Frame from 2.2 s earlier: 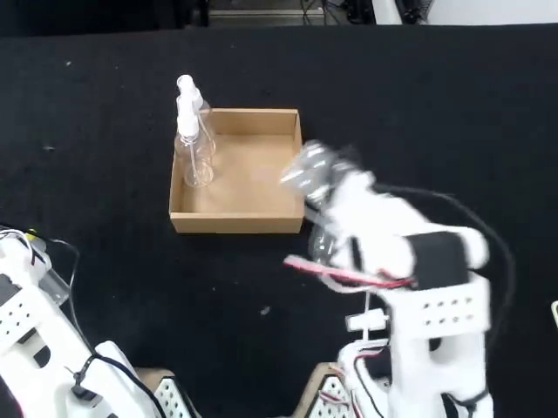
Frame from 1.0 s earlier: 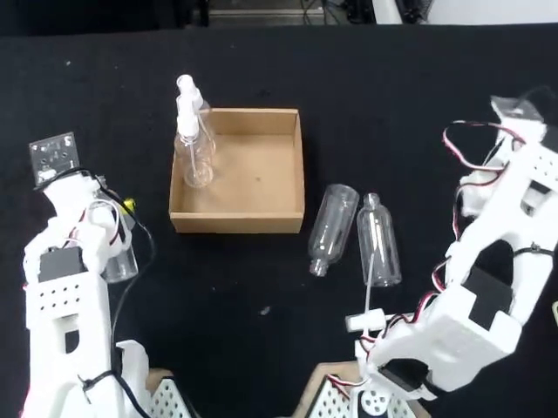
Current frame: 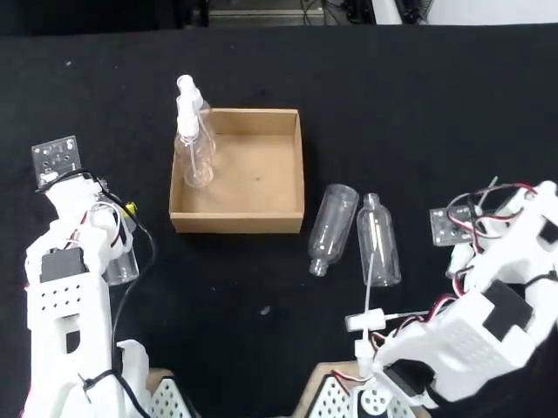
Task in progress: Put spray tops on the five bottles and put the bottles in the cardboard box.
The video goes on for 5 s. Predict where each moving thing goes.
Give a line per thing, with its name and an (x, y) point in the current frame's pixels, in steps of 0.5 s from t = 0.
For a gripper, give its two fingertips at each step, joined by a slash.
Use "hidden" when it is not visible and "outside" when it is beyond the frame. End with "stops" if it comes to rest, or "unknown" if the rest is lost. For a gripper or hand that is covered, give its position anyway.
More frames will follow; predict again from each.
clear plastic bottle: (115, 241) (115, 241) (115, 241) (115, 241) (115, 241) (115, 241) (115, 241) (108, 204) (108, 181) (137, 185) (195, 196)
white spray top: (468, 240) (461, 244) (455, 247) (443, 246) (453, 247) (454, 246) (465, 241) (420, 167) (387, 116) (362, 98) (323, 79)
left gripper: (92, 212)/(133, 204) (92, 212)/(133, 204) (92, 212)/(133, 204) (92, 212)/(133, 204) (92, 212)/(133, 204) (92, 212)/(133, 204) (92, 212)/(133, 204) (85, 181)/(128, 173) (83, 163)/(132, 154) (115, 167)/(167, 161) (181, 170)/(229, 179)
right gripper: (464, 259)/(471, 244) (455, 259)/(460, 243) (446, 259)/(450, 241) (433, 253)/(439, 234) (436, 248)/(447, 232) (437, 246)/(447, 230) (446, 239)/(458, 223) (401, 148)/(423, 139) (366, 91)/(396, 86) (337, 76)/(373, 72) (300, 51)/(340, 48)

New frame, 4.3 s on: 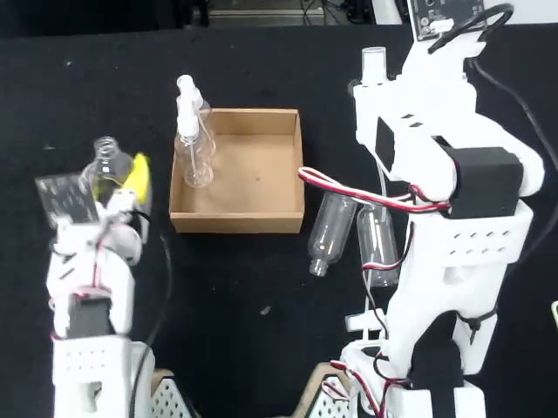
clear plastic bottle: (113, 181) (172, 192) (230, 203) (241, 205) (239, 205) (238, 205) (238, 206) (238, 206) (238, 206) (193, 185) (78, 191)
white spray top: (378, 106) (339, 86) (300, 67) (274, 68) (251, 75) (228, 81) (230, 117) (237, 160) (241, 177) (190, 155) (63, 154)
left gripper: (88, 165)/(142, 153) (154, 169)/(204, 171) (220, 173)/(267, 190) (232, 173)/(278, 193) (231, 173)/(277, 192) (229, 173)/(277, 192) (228, 173)/(276, 191) (227, 173)/(276, 191) (227, 173)/(277, 191) (173, 159)/(228, 166) (48, 163)/(100, 150)
right gripper: (352, 85)/(386, 82) (315, 61)/(353, 58) (278, 36)/(320, 34) (250, 43)/(294, 35) (224, 57)/(269, 42) (198, 72)/(244, 50) (206, 96)/(256, 66) (223, 123)/(277, 85) (289, 156)/(338, 126) (335, 169)/(352, 157) (318, 189)/(338, 183)

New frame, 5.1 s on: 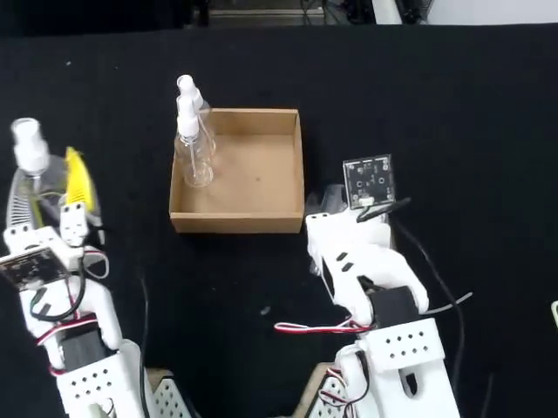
left gripper: (20, 165)/(71, 147) (9, 170)/(31, 149) (0, 181)/(0, 156) (0, 212)/(0, 184) (0, 244)/(0, 212) (0, 249)/(0, 216) (0, 255)/(0, 221) (0, 259)/(0, 225) (0, 257)/(0, 223) (0, 255)/(0, 221) (0, 244)/(0, 212)

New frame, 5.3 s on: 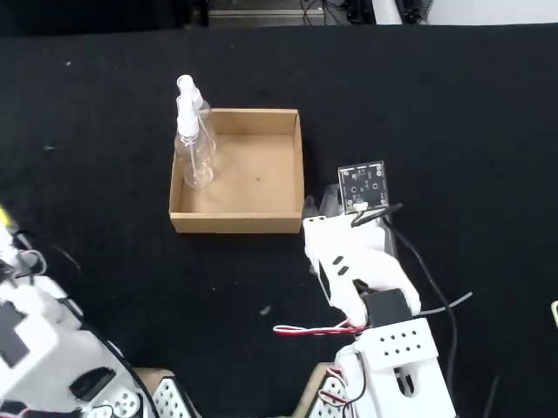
clear plastic bottle: hidden hidden hidden (166, 181) (172, 174) (177, 171) (181, 165) (183, 169) (184, 172) (185, 173) (188, 176)
white spray top: hidden hidden hidden (154, 154) (161, 148) (167, 145) (171, 138) (174, 143) (176, 146) (178, 147) (182, 149)
left gripper: (0, 228)/(0, 200) (46, 203)/(64, 182) (92, 177)/(127, 164) (139, 152)/(191, 146) (146, 147)/(195, 143) (153, 147)/(199, 144) (158, 143)/(203, 140) (161, 148)/(204, 145) (163, 151)/(206, 149) (164, 152)/(207, 150) (168, 154)/(209, 153)
right gripper: (309, 197)/(330, 188) (313, 196)/(335, 188) (318, 196)/(339, 189) (323, 195)/(344, 189) stops

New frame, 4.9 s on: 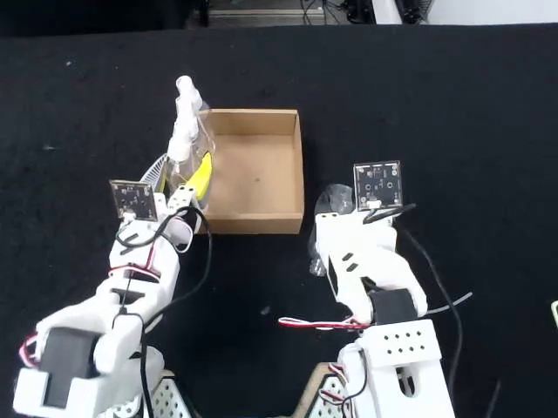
clear plastic bottle: (187, 175) (189, 179) (189, 179) (190, 183) (192, 185) (195, 189) stops
white spray top: (181, 148) (183, 152) (183, 152) (183, 158) (186, 160) (190, 164) stops
left gripper: (167, 153)/(209, 152) (170, 157)/(210, 157) (170, 157)/(213, 157) (169, 161)/(217, 161) (167, 161)/(221, 164) (164, 162)/(225, 168) (162, 172)/(226, 178) (157, 200)/(221, 205) (150, 235)/(221, 245) (149, 239)/(217, 250) (144, 238)/(202, 244)
right gripper: (323, 195)/(344, 189) (323, 195)/(344, 189) (323, 195)/(344, 189) (323, 195)/(344, 189) (323, 195)/(344, 189) (323, 195)/(344, 189) (323, 195)/(344, 189) (327, 196)/(345, 190) (346, 185)/(357, 177) (349, 218)/(364, 195) (349, 236)/(332, 205)

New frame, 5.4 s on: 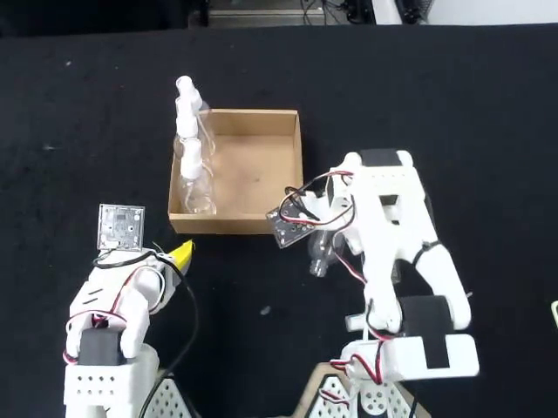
clear plastic bottle: (332, 228) (330, 229) (328, 229) (370, 222) (469, 244) (487, 265) (440, 257) (433, 271) (431, 285) hidden hidden
right gripper: (351, 233)/(319, 216) (346, 239)/(325, 214) (341, 244)/(331, 213) (368, 241)/(384, 208) (457, 259)/(488, 237) (473, 278)/(507, 258) (427, 271)/(459, 251) (419, 285)/(451, 264) (416, 298)/(449, 278) (399, 314)/(423, 288) (388, 327)/(403, 293)

